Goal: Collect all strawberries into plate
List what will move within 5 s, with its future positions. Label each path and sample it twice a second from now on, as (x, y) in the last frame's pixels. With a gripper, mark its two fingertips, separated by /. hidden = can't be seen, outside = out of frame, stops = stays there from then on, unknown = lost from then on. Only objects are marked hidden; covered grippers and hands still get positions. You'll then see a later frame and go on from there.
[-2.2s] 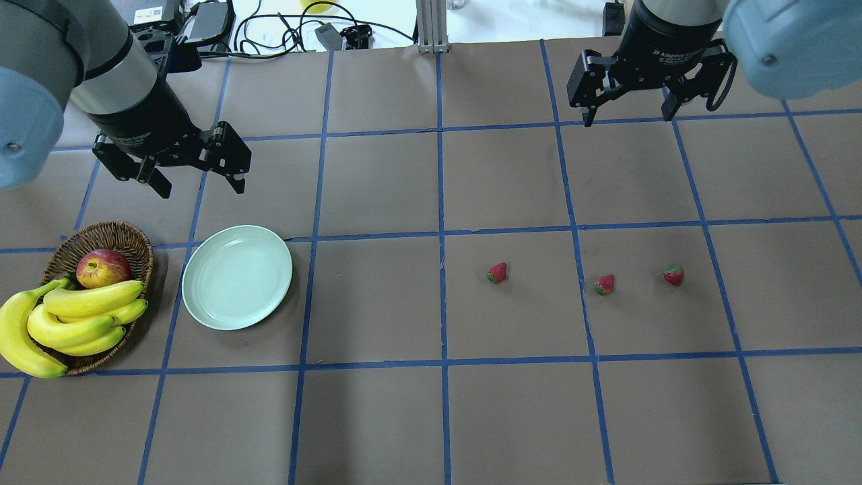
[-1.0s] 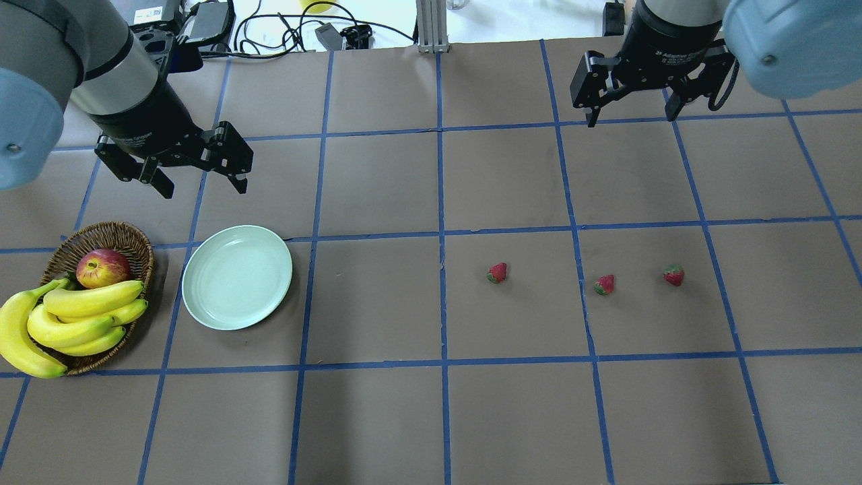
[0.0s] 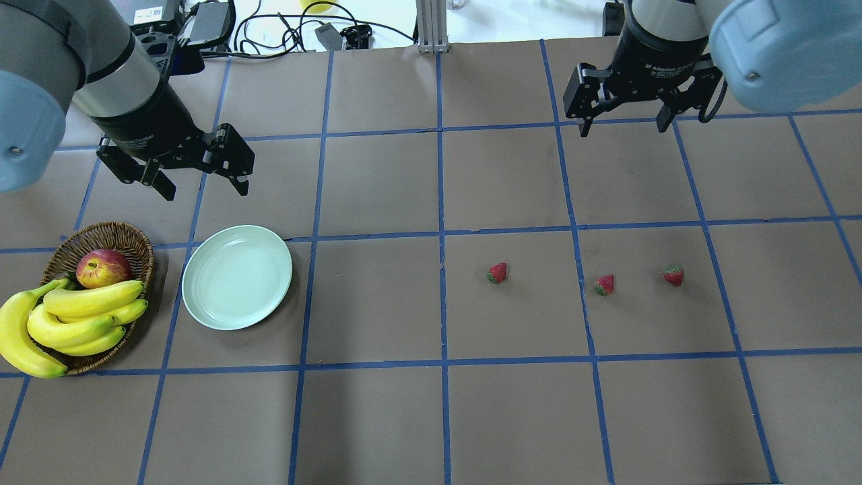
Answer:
red strawberry: (497, 272) (497, 272) (497, 272) (497, 272) (497, 272) (497, 272) (497, 272) (497, 272) (467, 271) (431, 270) (410, 280)
robot's right gripper: (585, 130)/(656, 126) (583, 144)/(653, 139) (564, 207)/(627, 202) (536, 246)/(592, 243) (506, 256)/(558, 257) (493, 247)/(545, 249) (490, 256)/(535, 258) (485, 263)/(524, 266) (491, 274)/(508, 275) (420, 265)/(437, 268) (381, 276)/(411, 281)

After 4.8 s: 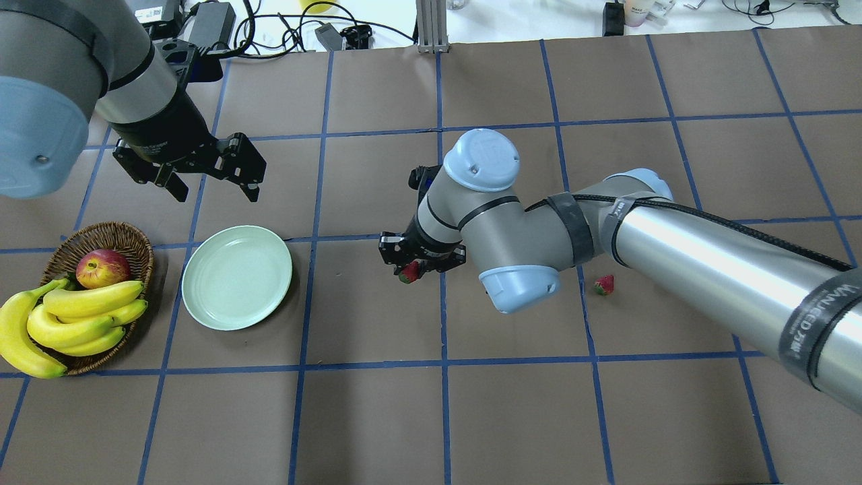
red strawberry: (408, 272) (413, 293) stops
red strawberry: (605, 284) (605, 284) (605, 284) (605, 284) (605, 284) (605, 284) (601, 275) (493, 270) (410, 266) stops
robot's right gripper: (388, 273)/(409, 277) (391, 258)/(439, 263) (503, 228)/(556, 229) (579, 261)/(631, 265) (586, 279)/(634, 288) (588, 285)/(609, 290) (588, 271)/(605, 276) (489, 268)/(506, 273) (405, 265)/(423, 269) (388, 270)/(416, 276) (446, 242)/(489, 250)

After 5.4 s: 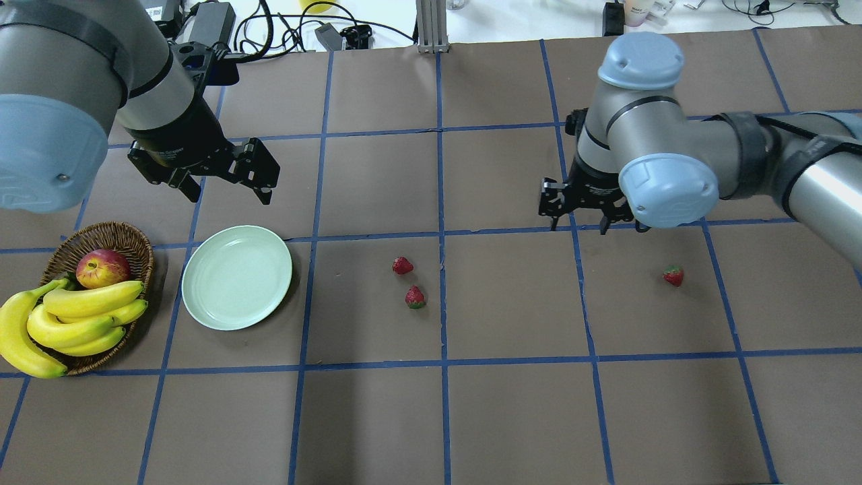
red strawberry: (673, 275) (673, 275) (673, 275) (671, 275) (673, 277) (635, 264) (542, 262) (459, 268) (413, 283) (375, 276) (373, 275)
robot's right gripper: (545, 223)/(591, 228) (649, 251)/(692, 255) (654, 261)/(692, 267) (655, 265)/(685, 270) (660, 275)/(687, 279) (655, 269)/(673, 272) (540, 253)/(557, 258) (416, 270)/(433, 277) (389, 276)/(409, 284) (390, 257)/(424, 272) (454, 225)/(496, 241)

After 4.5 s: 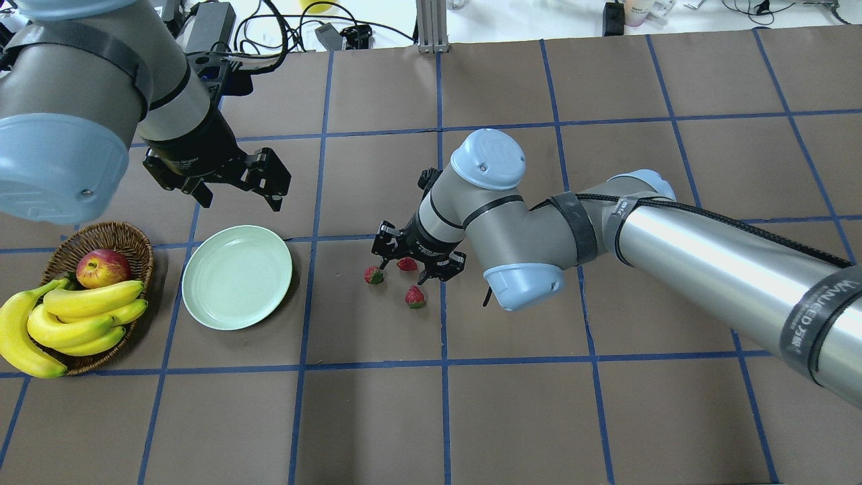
red strawberry: (373, 275) (373, 275) (373, 275) (373, 275) (373, 275) (373, 275) (373, 275) (373, 275) (373, 275) (369, 271) (334, 271)
robot's left gripper: (213, 204)/(277, 206) (212, 204)/(275, 206) (231, 207)/(292, 203) (290, 224)/(343, 210) (321, 247)/(370, 228) (335, 264)/(381, 245) (339, 276)/(383, 257) (345, 283)/(384, 266) (360, 285)/(383, 274) (362, 278)/(378, 271) (329, 271)/(346, 266)
robot's right gripper: (391, 255)/(426, 270) (458, 223)/(500, 239) (514, 161)/(572, 171) (594, 135)/(661, 137) (599, 138)/(660, 139) (594, 137)/(669, 139) (589, 125)/(665, 125) (586, 100)/(660, 101) (588, 80)/(664, 81) (595, 84)/(671, 84) (598, 82)/(672, 83)

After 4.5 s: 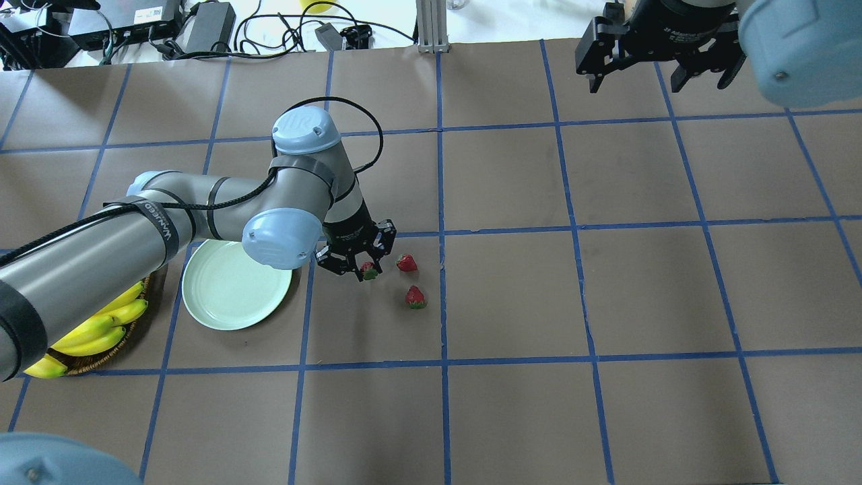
red strawberry: (369, 271) (332, 271) (295, 272) (263, 274) (243, 282) (237, 294) (221, 305) (214, 309) stops
robot's left gripper: (361, 277)/(377, 270) (326, 271)/(343, 266) (279, 278)/(297, 276) (244, 280)/(262, 281) (227, 291)/(245, 292) (214, 291)/(249, 294) (224, 271)/(278, 269) (300, 263)/(349, 243) (347, 262)/(382, 227) (374, 271)/(403, 236) (388, 277)/(415, 243)
robot's right gripper: (596, 85)/(671, 85) (598, 83)/(673, 83) (601, 123)/(674, 123) (587, 94)/(661, 94) (612, 120)/(692, 116) (615, 131)/(694, 128) stops

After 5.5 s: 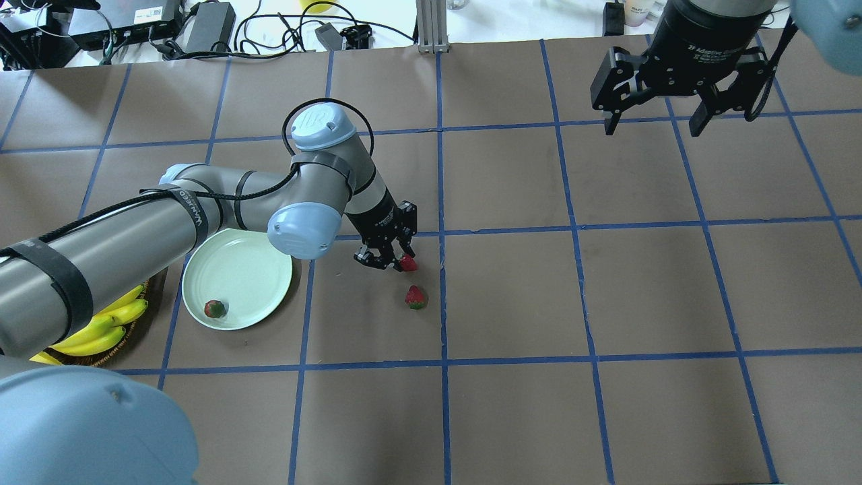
red strawberry: (405, 264) (377, 258) (332, 255) (272, 256) (233, 274) (228, 281) (234, 296) (238, 309) stops
robot's left gripper: (399, 269)/(411, 256) (382, 261)/(393, 250) (329, 258)/(345, 251) (270, 255)/(288, 254) (225, 270)/(243, 272) (221, 280)/(239, 281) (209, 274)/(254, 278) (266, 283)/(319, 270) (331, 291)/(375, 262) (367, 290)/(404, 256) (384, 300)/(419, 267)

